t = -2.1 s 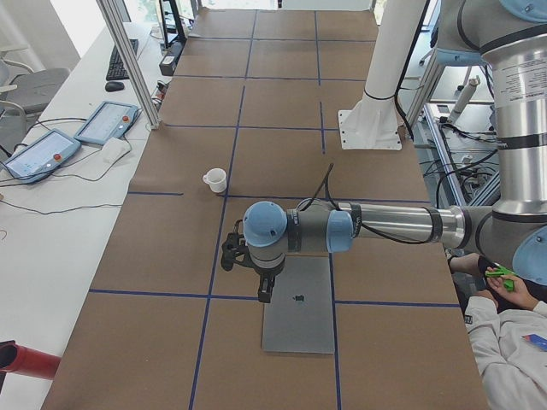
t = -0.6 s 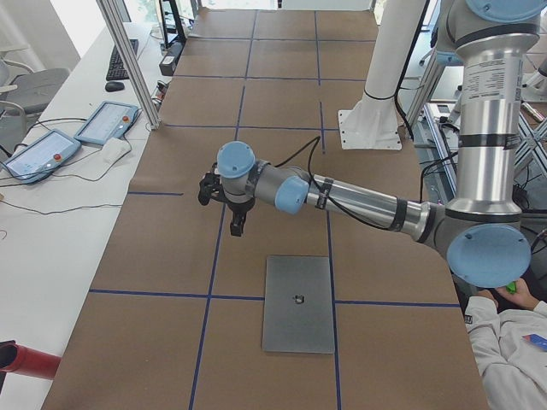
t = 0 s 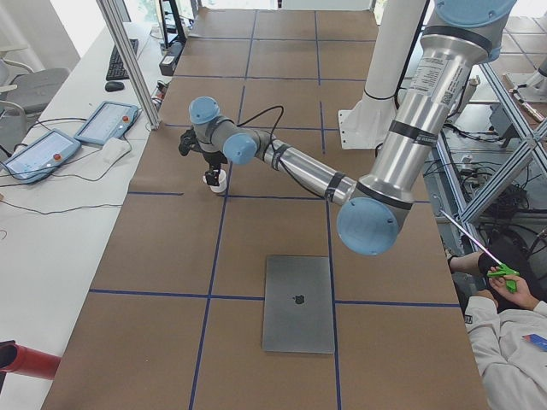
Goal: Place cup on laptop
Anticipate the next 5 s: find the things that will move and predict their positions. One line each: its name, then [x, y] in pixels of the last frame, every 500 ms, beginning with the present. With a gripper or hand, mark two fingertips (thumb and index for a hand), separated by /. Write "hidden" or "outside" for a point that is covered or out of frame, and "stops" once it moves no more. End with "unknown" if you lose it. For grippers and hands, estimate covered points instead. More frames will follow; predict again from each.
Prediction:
white cup: [215, 180] [215, 180] [215, 180] [215, 180] [214, 180] [213, 180] [239, 213] [274, 258] [294, 284] [301, 293] [304, 299]
human hand on the left: [480, 292]/[497, 306] [480, 292]/[497, 306] [480, 292]/[497, 306] [480, 292]/[497, 306] [480, 292]/[497, 306] [480, 292]/[497, 306] [480, 292]/[490, 297] [480, 291]/[479, 284] [481, 290]/[480, 285] [481, 290]/[490, 297] [481, 290]/[497, 305]
robot's left gripper: [217, 186]/[225, 166] [196, 181]/[205, 163] [196, 184]/[203, 167] [201, 188]/[207, 175] [205, 187]/[207, 184] [198, 183]/[199, 180] [220, 215]/[221, 211] [257, 273]/[258, 269] [280, 294]/[280, 289] [287, 305]/[287, 301] [284, 303]/[284, 298]

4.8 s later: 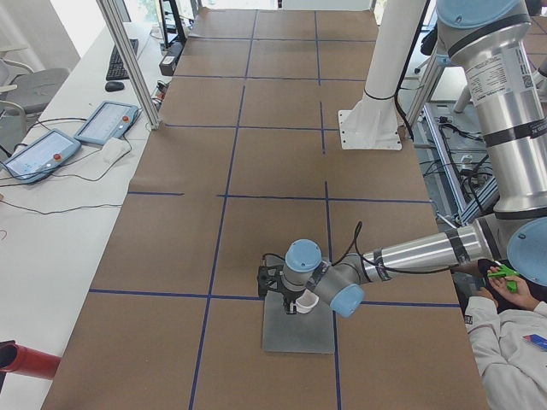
white cup: [305, 300] [302, 298] [299, 295] stops
robot's left gripper: [286, 305]/[286, 300] [278, 298]/[278, 293] [278, 304]/[278, 287] [277, 294]/[280, 267] [259, 304]/[265, 274] [244, 297]/[250, 265] stops

